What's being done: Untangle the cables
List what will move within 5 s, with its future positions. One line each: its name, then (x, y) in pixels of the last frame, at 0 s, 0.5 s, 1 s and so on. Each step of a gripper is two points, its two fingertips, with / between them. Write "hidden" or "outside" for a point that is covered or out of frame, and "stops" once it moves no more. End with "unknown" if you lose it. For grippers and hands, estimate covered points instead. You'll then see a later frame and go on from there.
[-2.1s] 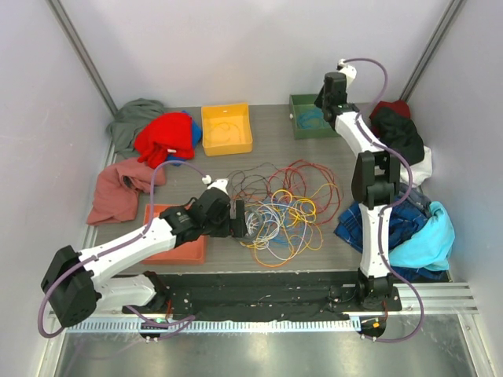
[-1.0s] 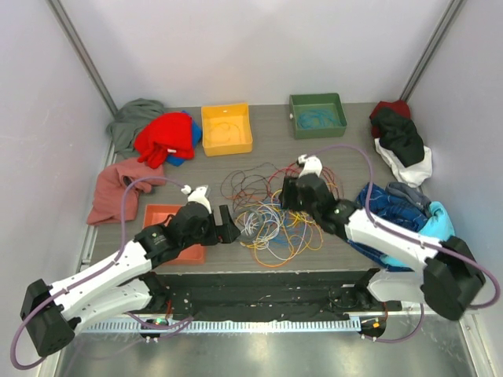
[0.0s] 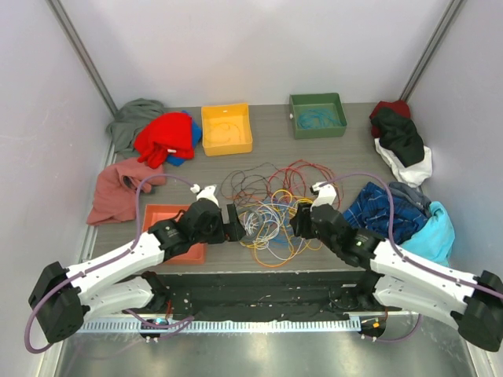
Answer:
blue cable: (281, 223) (281, 223) (281, 223) (281, 223) (281, 223) (281, 223) (281, 223) (282, 223) (283, 215) (284, 192) (281, 157)
robot's right gripper: (292, 221)/(303, 219) (283, 236)/(295, 234) (284, 236)/(301, 236) (286, 237)/(297, 237) (285, 232)/(300, 233) (293, 236)/(306, 236) (293, 239)/(309, 239) (294, 234)/(302, 234) (298, 210)/(298, 210) (306, 132)/(306, 132) (315, 73)/(315, 73)

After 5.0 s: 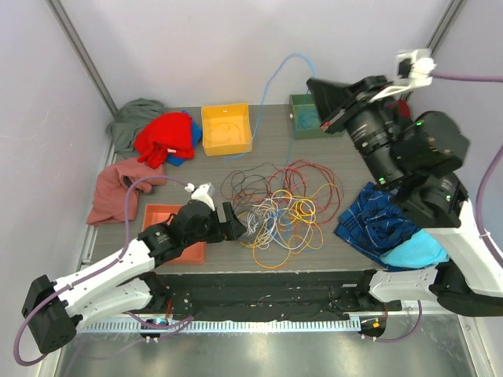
blue cable: (281, 157) (278, 145) (276, 142) (285, 147) (312, 146) (271, 173) (234, 155) (251, 159) (253, 164) (256, 166) (258, 167)
white cable: (269, 221) (270, 222) (271, 222) (271, 222) (271, 222) (269, 211) (261, 212) stops
robot's left gripper: (222, 230)/(245, 228) (225, 216)/(247, 215) (252, 195)/(272, 203) (265, 186)/(286, 193) (283, 184)/(289, 186) (272, 133)/(272, 133) (240, 66)/(240, 66) (265, 80)/(266, 80) (270, 84)/(270, 85) (273, 97)/(274, 97) (273, 98)/(274, 98)
robot's right gripper: (312, 79)/(312, 79) (338, 25)/(338, 25) (295, 64)/(295, 64) (312, 67)/(312, 67) (357, 62)/(357, 62) (337, 105)/(354, 102) (294, 148)/(313, 143) (266, 167)/(286, 157) (247, 166)/(267, 157) (252, 165)/(269, 159) (257, 164)/(279, 157)

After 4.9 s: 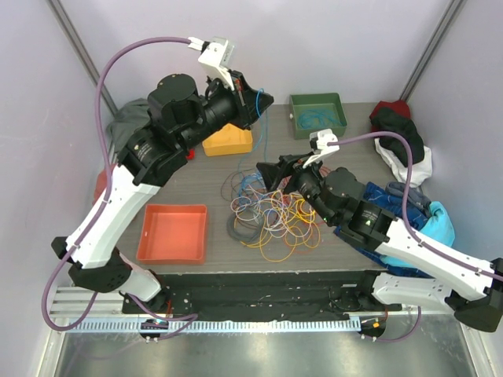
blue cable: (256, 167) (263, 166) (290, 161) (296, 173) (284, 191) (283, 198) (283, 197) (290, 191) (288, 187) stops
white cable: (263, 213) (264, 212) (274, 200) (277, 197) (272, 204) (272, 207) (269, 201) (269, 206) stops
robot's left gripper: (273, 97)/(273, 97) (270, 105)/(271, 105) (228, 153)/(258, 157) (220, 168)/(246, 170) (233, 151)/(255, 158) (254, 156)/(275, 165) (270, 146)/(270, 146) (229, 186)/(229, 185) (216, 193)/(239, 184) (209, 181)/(229, 177) (256, 201)/(272, 219)
robot's right gripper: (258, 163)/(280, 156) (268, 156)/(268, 156) (321, 70)/(321, 70) (291, 94)/(291, 94) (286, 127)/(287, 127) (283, 131)/(283, 131) (286, 133)/(286, 133) (322, 113)/(322, 113) (317, 109)/(317, 109) (316, 110)/(316, 110) (308, 114)/(308, 114)

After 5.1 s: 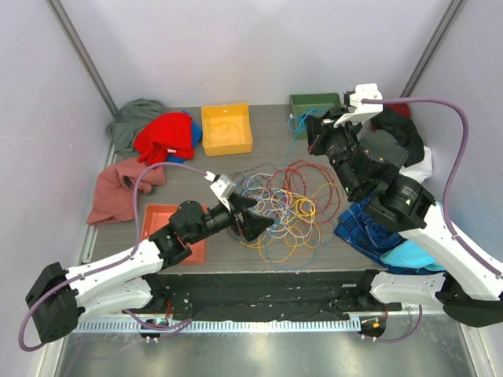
blue cable: (284, 187) (284, 188) (284, 188) (284, 188) (284, 189) (284, 189) (282, 190) (274, 185) (269, 182) (269, 179) (273, 178)
robot's left gripper: (257, 201)/(273, 219) (275, 210)/(286, 225) (254, 196)/(270, 218) (267, 211)/(280, 230) (271, 211)/(282, 232) (276, 218)/(285, 236) (284, 201)/(285, 201) (284, 142)/(285, 143) (291, 122)/(291, 122) (296, 117)/(297, 117) (307, 119)/(307, 119)
robot's right gripper: (307, 115)/(307, 115) (302, 119)/(302, 119) (305, 118)/(305, 118) (296, 120)/(297, 119) (296, 119)/(296, 119) (293, 120)/(293, 120) (302, 131)/(302, 131) (298, 173)/(315, 169) (279, 185)/(295, 178) (261, 182)/(278, 175) (262, 183)/(281, 178)

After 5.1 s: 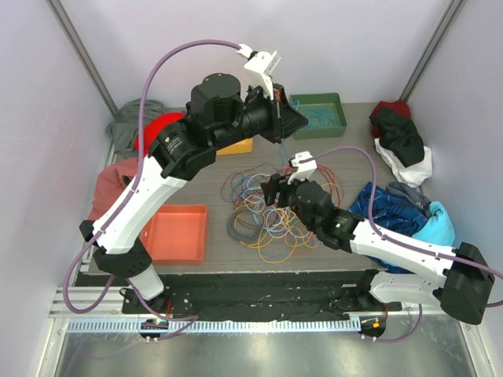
blue cable: (273, 177) (272, 177) (274, 173) (277, 168) (289, 142) (302, 116) (313, 94) (312, 100) (311, 107) (310, 115) (311, 121)
robot's left gripper: (307, 119)/(308, 120) (301, 117)/(301, 117) (305, 124)/(306, 125) (286, 139)/(287, 139) (226, 162)/(257, 167) (209, 211)/(236, 210) (204, 226)/(228, 225) (207, 223)/(230, 222) (209, 221)/(233, 221) (212, 222)/(236, 222) (216, 223)/(240, 223)
robot's right gripper: (263, 184)/(282, 179) (270, 180)/(290, 176) (273, 183)/(293, 180) (295, 170)/(295, 170) (314, 96)/(315, 96) (333, 58)/(333, 58) (326, 63)/(326, 63) (340, 45)/(340, 45) (327, 74)/(328, 74) (321, 97)/(327, 99) (322, 97)/(335, 103)

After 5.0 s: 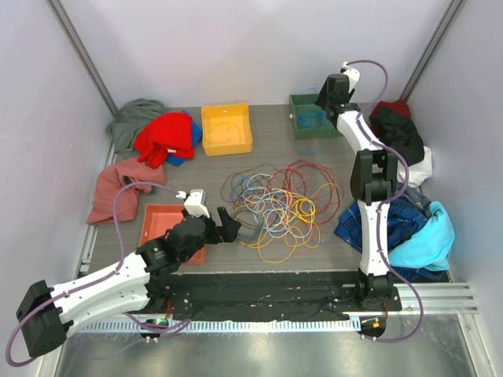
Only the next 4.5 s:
blue cable: (311, 121) (313, 119) (313, 119) (313, 119) (314, 116) (316, 108) (314, 115) stops
robot's right gripper: (321, 99)/(334, 105) (322, 124)/(336, 130) (310, 151)/(320, 160) (312, 148)/(319, 158) (314, 148)/(314, 148) (324, 80)/(324, 80) (318, 108)/(318, 108) (314, 108)/(323, 114) (317, 114)/(328, 118) (316, 136)/(327, 139)

